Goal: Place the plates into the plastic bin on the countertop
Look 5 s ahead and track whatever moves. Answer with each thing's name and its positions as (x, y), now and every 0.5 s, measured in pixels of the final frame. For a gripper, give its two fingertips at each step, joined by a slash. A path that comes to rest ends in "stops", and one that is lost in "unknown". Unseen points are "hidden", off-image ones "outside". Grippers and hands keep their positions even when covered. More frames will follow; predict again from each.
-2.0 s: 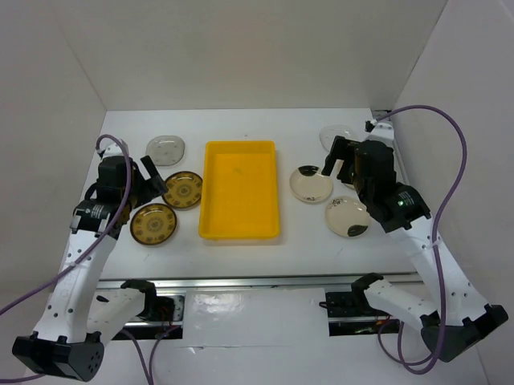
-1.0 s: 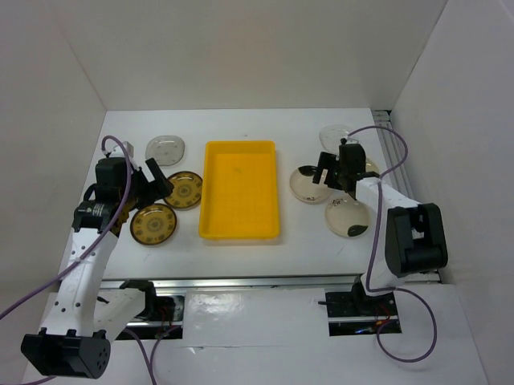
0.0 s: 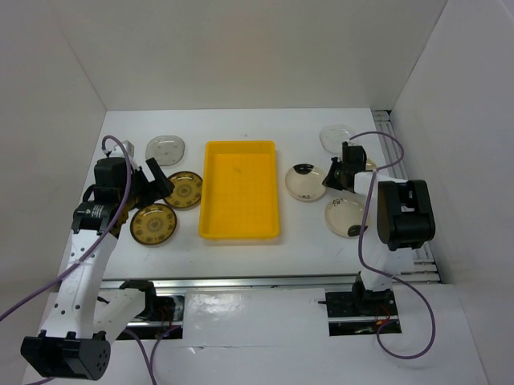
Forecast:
cream plate with dark patch: (306, 182) (314, 167) (269, 161) (243, 178) (241, 182) stops
yellow patterned plate: (153, 224) (153, 224) (153, 224) (153, 224) (153, 224) (153, 224) (153, 224) (153, 224) (154, 223) (159, 220) (169, 204)
robot's left gripper: (147, 194)/(172, 184) (147, 194)/(172, 184) (148, 194)/(173, 184) (149, 193)/(174, 184) (149, 194)/(174, 184) (145, 230)/(164, 210) (150, 258)/(160, 234) (150, 256)/(155, 239) (150, 247)/(152, 239) (151, 240)/(151, 240) (143, 222)/(143, 222)
robot's right gripper: (325, 183)/(327, 184) (333, 166)/(333, 166) (288, 156)/(288, 156) (261, 171)/(261, 171) (249, 170)/(260, 170) (217, 164)/(241, 156) (222, 186)/(242, 175) (228, 186)/(248, 176) (229, 185)/(249, 175) (233, 179)/(252, 169) (242, 174)/(264, 164)

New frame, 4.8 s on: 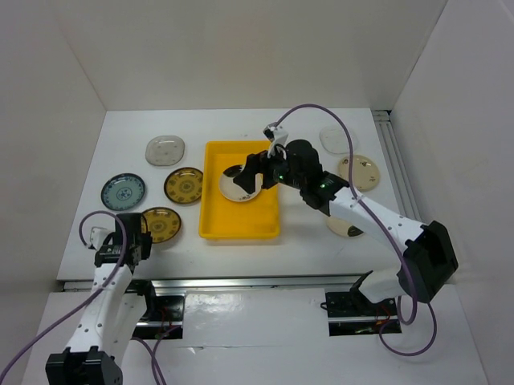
yellow patterned plate: (159, 225) (183, 176) (228, 182) (239, 182) stops
cream plate with dark patch: (347, 217) (347, 217) (347, 217) (347, 217) (347, 217) (347, 217) (345, 215) (338, 211) (321, 181) (272, 168) (245, 171)
robot's left gripper: (148, 242)/(148, 241) (162, 193)/(162, 193) (217, 187)/(217, 187) (217, 183)/(227, 177) (221, 167)/(241, 163) (200, 197)/(223, 194) (200, 200)/(222, 198) (199, 202)/(221, 199) (180, 200)/(205, 195) (150, 207)/(173, 192) (153, 209)/(174, 193)
robot's right gripper: (235, 178)/(255, 168) (259, 168)/(284, 161) (280, 170)/(307, 166) (288, 173)/(314, 171) (335, 180)/(358, 194) (350, 205)/(369, 225) (347, 219)/(364, 238) (352, 226)/(354, 228) (342, 204)/(342, 204) (287, 170)/(287, 170) (261, 163)/(261, 163)

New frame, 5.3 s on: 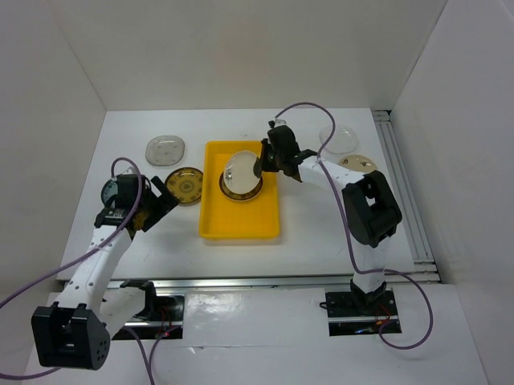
yellow patterned plate: (185, 185) (185, 185) (185, 185) (185, 185) (185, 184) (184, 182) (209, 176) (238, 172) (244, 180) stops
robot's left gripper: (159, 218)/(178, 201) (164, 216)/(182, 199) (171, 217)/(187, 201) (175, 205)/(186, 193) (177, 202)/(178, 200) (174, 199)/(175, 198) (171, 168)/(172, 167) (222, 180)/(223, 180) (218, 180)/(237, 169) (208, 164)/(230, 158) (196, 205)/(219, 199)
robot's right gripper: (258, 165)/(261, 165) (233, 163)/(258, 161) (236, 164)/(262, 157) (245, 179)/(270, 169) (251, 177)/(276, 168) (259, 175)/(285, 166) (267, 181)/(294, 175) (294, 177)/(322, 178) (299, 180)/(327, 183) (320, 174)/(343, 189) (360, 183)/(371, 203)

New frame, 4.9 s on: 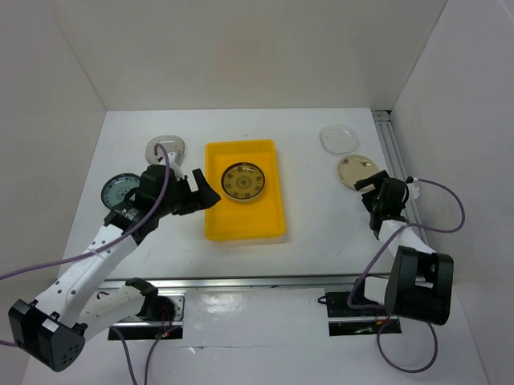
beige plate with small motifs: (358, 172) (358, 172) (354, 169) (341, 150) (275, 155) (246, 174) (244, 179) stops
robot's left gripper: (196, 202)/(219, 196) (192, 205)/(215, 201) (190, 204)/(213, 200) (181, 205)/(206, 199) (162, 209)/(183, 193) (148, 201)/(162, 181) (149, 213)/(162, 191) (143, 231)/(148, 207) (134, 225)/(134, 201) (126, 214)/(124, 197) (126, 206)/(126, 201)
robot's right gripper: (359, 182)/(371, 203) (360, 181)/(367, 193) (364, 184)/(365, 186) (362, 175)/(362, 175) (294, 148)/(294, 148) (265, 173)/(265, 173) (246, 171)/(265, 170) (238, 167)/(261, 159) (239, 201)/(259, 190) (239, 207)/(258, 195) (239, 205)/(257, 194)

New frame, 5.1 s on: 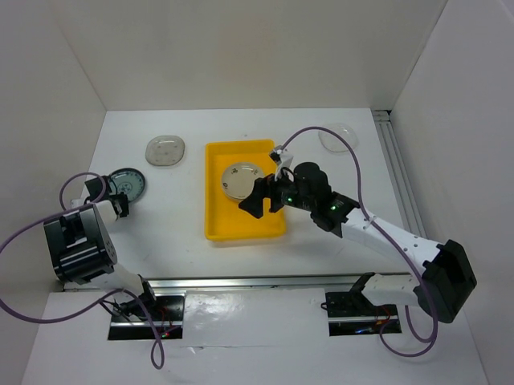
blue patterned plate: (124, 185) (139, 181) (191, 157) (235, 166) (240, 175) (242, 179) stops
clear glass plate: (338, 137) (338, 137) (338, 137) (338, 137) (338, 137) (338, 137) (338, 137) (337, 136) (329, 131) (301, 119) (247, 167)
robot's left gripper: (126, 206)/(126, 201) (125, 203)/(125, 201) (169, 172)/(170, 171) (221, 169)/(222, 168) (220, 178)/(228, 172) (204, 162)/(223, 151) (183, 191)/(205, 183) (171, 197)/(192, 188) (166, 198)/(186, 188) (159, 201)/(178, 188) (155, 201)/(175, 188)
robot's right gripper: (239, 204)/(257, 193) (241, 202)/(259, 191) (260, 185)/(282, 178) (278, 176)/(301, 172) (284, 174)/(307, 172) (316, 165)/(337, 176) (338, 159)/(352, 175) (344, 142)/(351, 151) (347, 148)/(347, 148) (326, 109)/(326, 109) (264, 154)/(264, 154)

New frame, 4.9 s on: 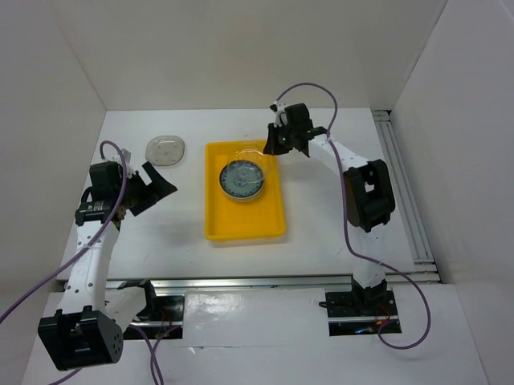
clear glass plate: (248, 166) (244, 171) (242, 177) stops
smoky glass plate: (165, 150) (165, 150) (165, 150) (165, 150) (165, 150) (166, 150) (181, 152) (226, 158) (233, 154) (239, 167) (242, 177)
robot's left gripper: (155, 201)/(175, 188) (155, 201)/(175, 188) (155, 201)/(175, 188) (165, 215)/(177, 195) (164, 182)/(167, 163) (164, 167)/(164, 165) (164, 164)/(164, 164) (211, 164)/(211, 164) (216, 161)/(216, 161) (221, 173)/(221, 173) (216, 174)/(228, 170)
robot's right gripper: (265, 151)/(265, 151) (260, 156)/(260, 156) (243, 162)/(263, 156) (247, 157)/(270, 147) (253, 201)/(274, 190) (250, 204)/(270, 193) (256, 199)/(277, 188) (265, 198)/(288, 190) (268, 202)/(291, 195) (270, 204)/(294, 197) (271, 206)/(295, 199)

